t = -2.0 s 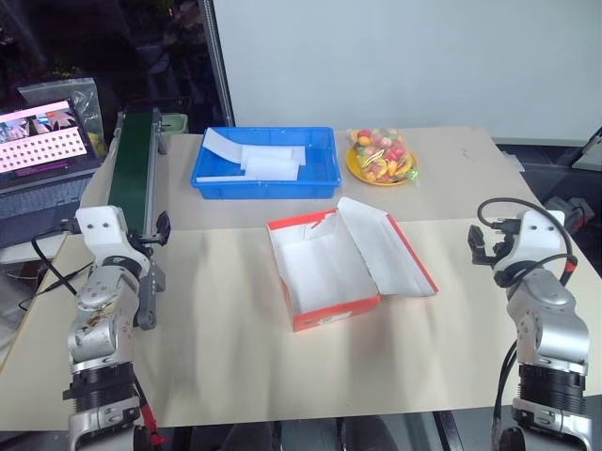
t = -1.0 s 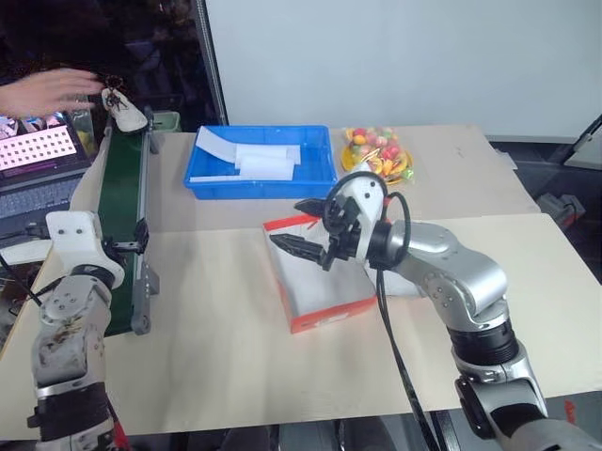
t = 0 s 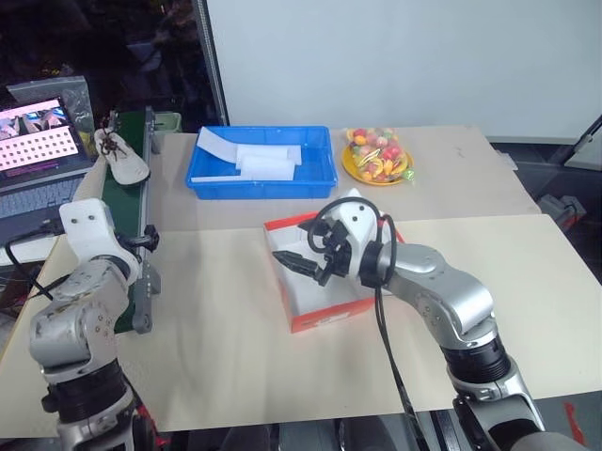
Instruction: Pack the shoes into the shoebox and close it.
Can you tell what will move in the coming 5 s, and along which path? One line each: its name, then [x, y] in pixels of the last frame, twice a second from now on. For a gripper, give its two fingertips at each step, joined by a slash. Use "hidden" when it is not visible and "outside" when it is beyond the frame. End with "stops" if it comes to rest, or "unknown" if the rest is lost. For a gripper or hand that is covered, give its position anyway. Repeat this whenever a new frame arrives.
white shoe with brown laces: [122, 158] [119, 186] [116, 219] [115, 231] [118, 228] [120, 226] [124, 236] [128, 247] [159, 229] [278, 179] [278, 177]
left gripper: [95, 216]/[150, 225] [83, 209]/[137, 225] [92, 209]/[141, 228] [97, 210]/[141, 228] [101, 207]/[142, 220] [105, 204]/[142, 212] [109, 216]/[144, 227] [112, 232]/[147, 249] [141, 221]/[177, 237] [253, 181]/[275, 186] [256, 175]/[275, 183]
right gripper: [272, 253]/[298, 225] [270, 256]/[296, 227] [268, 255]/[294, 227] [269, 252]/[296, 224] [271, 248]/[299, 220] [273, 243]/[303, 216] [279, 236]/[309, 211] [285, 230]/[315, 206] [292, 212]/[318, 197] [305, 153]/[318, 173] [298, 165]/[316, 193]

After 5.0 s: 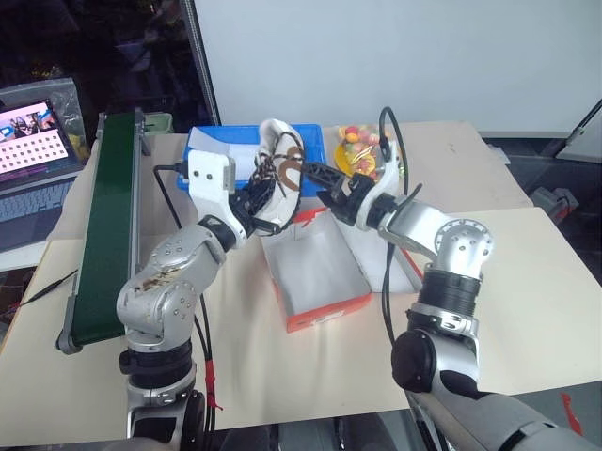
white shoe with brown laces: [278, 177] [292, 181] [289, 176] [308, 187] [327, 198] [337, 275] [352, 277] [361, 276] stops
white shoe with brown laces: hidden hidden hidden hidden hidden hidden hidden hidden hidden [109, 103] [126, 129]
red shoebox with hinged lid: [327, 266] [327, 266] [327, 266] [326, 266] [325, 266] [335, 275] [347, 279] [357, 280] stops
left gripper: [256, 175]/[275, 183] [270, 179]/[289, 185] [267, 173]/[284, 180] [266, 187]/[288, 202] [265, 202]/[293, 224] [278, 248]/[292, 286] [281, 249]/[294, 285] [282, 247]/[295, 284] [184, 194]/[232, 196] [128, 215]/[182, 216] [113, 220]/[167, 221]
right gripper: [298, 165]/[316, 193] [281, 149]/[295, 173] [289, 158]/[297, 172] [306, 169]/[312, 180] [323, 180]/[327, 189] [326, 255]/[331, 261] [328, 244]/[334, 247] [323, 227]/[330, 227] [311, 186]/[345, 172] [270, 237]/[307, 222] [279, 239]/[313, 225]

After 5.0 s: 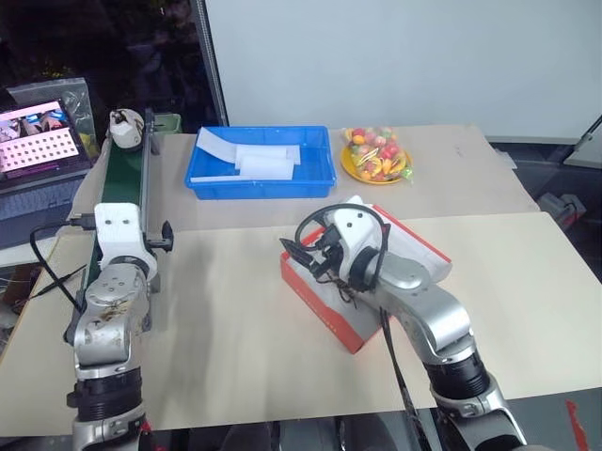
white shoe with brown laces: [126, 129] [124, 152] [121, 179] [120, 199] [120, 207] [121, 166] [186, 175] [251, 183] [289, 182] [311, 161] [359, 127]
left gripper: [113, 220]/[167, 221] [107, 225]/[161, 227] [101, 234]/[156, 236] [98, 237]/[150, 240] [100, 227]/[145, 229] [99, 180]/[148, 184] [167, 183]/[212, 189] [235, 185]/[277, 194] [274, 183]/[316, 192] [273, 186]/[311, 199] [270, 198]/[306, 220]
right gripper: [279, 239]/[313, 225] [288, 238]/[320, 220] [293, 235]/[325, 214] [293, 234]/[325, 214] [293, 233]/[326, 213] [295, 229]/[328, 209] [298, 206]/[322, 201] [300, 182]/[316, 193] [304, 167]/[314, 186] [329, 149]/[337, 166] [381, 113]/[386, 128]

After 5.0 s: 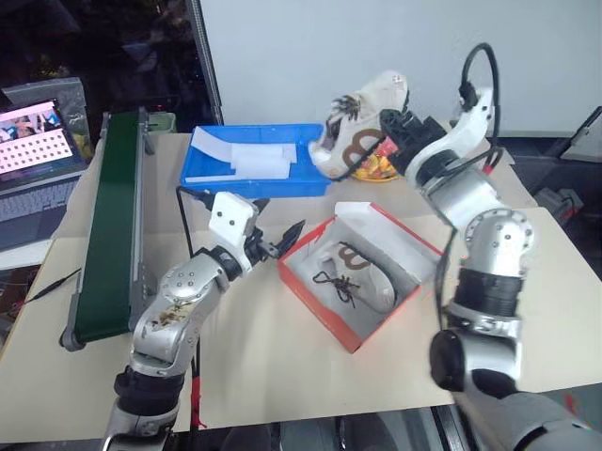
white shoe with brown laces: [361, 275] [361, 275] [368, 275] [370, 275] [373, 273] [384, 264] [381, 261] [385, 262] [390, 265] [380, 262] [377, 259]
white shoe with brown laces: [359, 127] [335, 186] [348, 288] [352, 285] [350, 288] [366, 283] [362, 279] [362, 280] [366, 281] [357, 278] [357, 275]
red shoebox with hinged lid: [357, 279] [357, 279] [362, 280] [364, 280] [365, 277] [380, 267] [377, 264] [380, 264] [385, 266] [376, 263] [373, 260]
left gripper: [270, 198]/[306, 220] [245, 255]/[267, 289] [260, 264]/[281, 303] [264, 264]/[286, 303] [264, 264]/[287, 302] [267, 264]/[291, 302] [268, 259]/[292, 296] [272, 256]/[294, 293] [279, 248]/[303, 284] [286, 239]/[310, 274] [289, 234]/[311, 271]
right gripper: [381, 113]/[386, 128] [339, 162]/[345, 164] [340, 260]/[347, 260] [342, 260]/[348, 260] [340, 272]/[346, 270] [356, 266]/[361, 264] [351, 264]/[357, 262] [357, 214]/[362, 211] [448, 238]/[452, 236] [450, 301]/[455, 293] [443, 284]/[449, 277]

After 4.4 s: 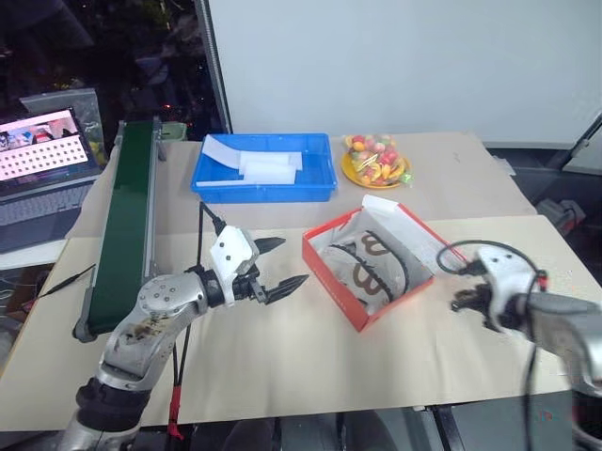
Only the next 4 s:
white shoe with brown laces: [380, 263] [378, 259] [375, 256] [370, 250] hidden hidden hidden hidden hidden
red shoebox with hinged lid: [376, 264] [374, 261] [372, 258] [367, 249] [346, 256] stops
left gripper: [286, 240]/[309, 274] [288, 235]/[311, 272] [291, 231]/[312, 269] [293, 227]/[314, 266] [292, 232]/[313, 271] [290, 233]/[312, 272] [273, 225]/[300, 258] [233, 206]/[269, 225] [209, 195]/[250, 206]
right gripper: [451, 304]/[456, 296] [445, 288]/[450, 280] [438, 271]/[443, 264] [427, 250]/[434, 244] [384, 245]/[390, 242] [335, 241]/[340, 239] [328, 245]/[335, 242] [372, 232]/[384, 229] [399, 224]/[413, 222]

